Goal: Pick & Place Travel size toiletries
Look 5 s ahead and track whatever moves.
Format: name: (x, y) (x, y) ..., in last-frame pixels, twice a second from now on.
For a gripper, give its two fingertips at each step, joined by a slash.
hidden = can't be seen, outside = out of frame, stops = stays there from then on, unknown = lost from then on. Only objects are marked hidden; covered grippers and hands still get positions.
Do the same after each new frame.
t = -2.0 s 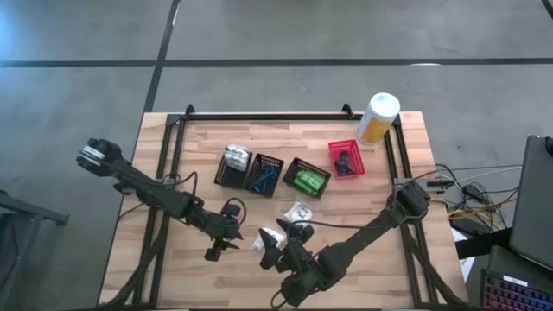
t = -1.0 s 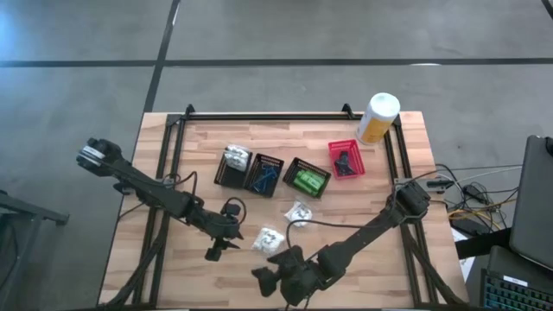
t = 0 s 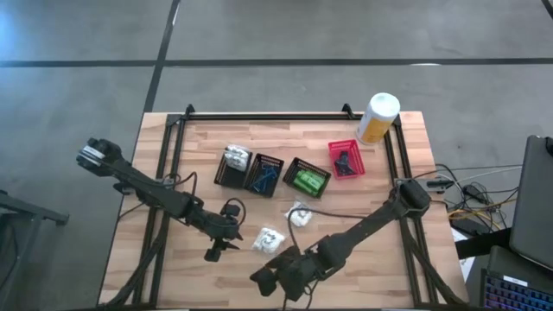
robot's left gripper: (243, 240)/(239, 248) (242, 240)/(239, 248) (241, 239)/(238, 248) (243, 240)/(240, 249) (243, 240)/(239, 249) (242, 243)/(240, 247) (241, 243)/(239, 247) (241, 244)/(240, 248) (252, 247)/(250, 251) (262, 242)/(260, 250) (277, 245)/(274, 257)
robot's right gripper: (266, 266)/(251, 277) (264, 271)/(250, 282) (263, 270)/(249, 280) (264, 271)/(248, 278) (261, 283)/(248, 263) (253, 288)/(246, 262) (256, 291)/(246, 265) (293, 268)/(282, 242) (323, 245)/(314, 221) (332, 238)/(323, 215) (330, 239)/(322, 216)

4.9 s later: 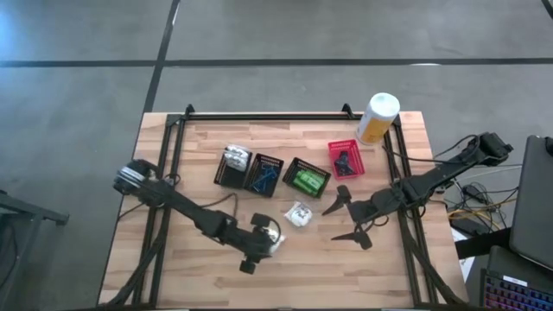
white plastic-wrapped toiletry packet: (271, 240) (269, 239) (251, 240) hidden (226, 242) stops
robot's left gripper: (275, 244)/(272, 256) (271, 247)/(268, 258) (254, 240)/(250, 251) (237, 246)/(232, 257) (228, 248)/(223, 259) (240, 225)/(238, 237) (241, 222)/(239, 234) (245, 209)/(248, 220) (255, 217)/(260, 227) (257, 218)/(263, 227) (256, 213)/(263, 220)

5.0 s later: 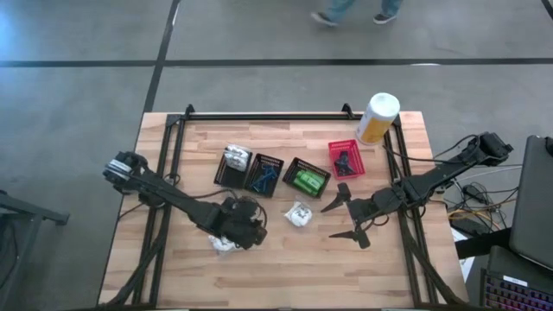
white plastic-wrapped toiletry packet: (226, 242) (226, 242) (226, 242) (225, 242) (223, 241) (221, 240) (218, 238) (215, 238) (212, 236) (209, 235) (206, 234)
robot's left gripper: (256, 213)/(263, 220) (257, 224)/(267, 229) (247, 235)/(258, 237) (241, 239)/(251, 240) (235, 242)/(246, 243) (230, 242)/(240, 243) (223, 239)/(233, 240) (219, 239)/(229, 239) (213, 236)/(222, 236) (211, 235)/(219, 235) (210, 235)/(215, 234)

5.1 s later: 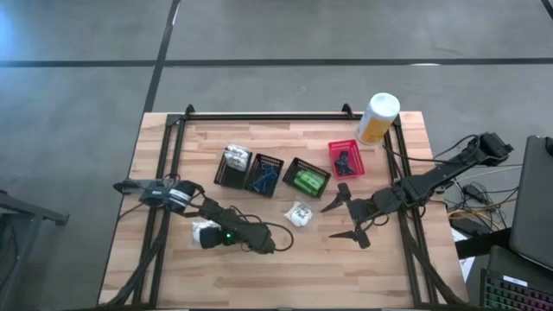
robot's left gripper: (211, 235)/(215, 234) (213, 233)/(214, 232) (219, 225)/(219, 225) (227, 221)/(227, 221) (232, 216)/(233, 216) (233, 212)/(233, 212) (235, 205)/(235, 205) (238, 202)/(238, 202) (240, 200)/(241, 199) (240, 192)/(240, 192) (240, 180)/(240, 180)

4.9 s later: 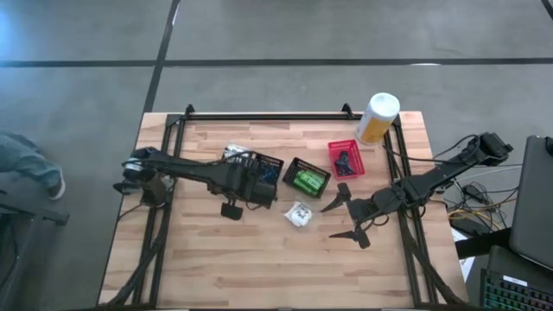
robot's left gripper: (240, 183)/(240, 183) (236, 172)/(236, 172) (234, 159)/(234, 159) (233, 157)/(233, 157) (240, 158)/(240, 158) (236, 163)/(236, 163) stops

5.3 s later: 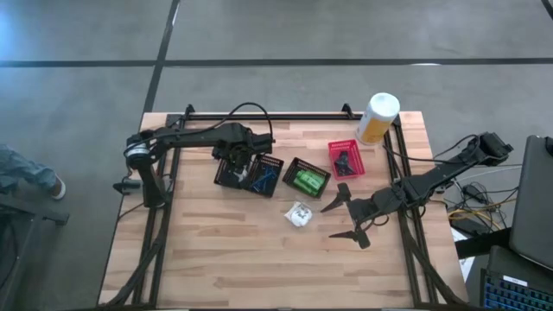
robot's left gripper: (238, 166)/(240, 162) (238, 168)/(241, 163) (237, 169)/(240, 164) (231, 184)/(238, 185) (239, 200)/(245, 202) (255, 204)/(259, 208) (264, 211)/(267, 217) (268, 218)/(269, 224) (275, 212)/(276, 217) (287, 210)/(289, 216) (292, 208)/(294, 214)

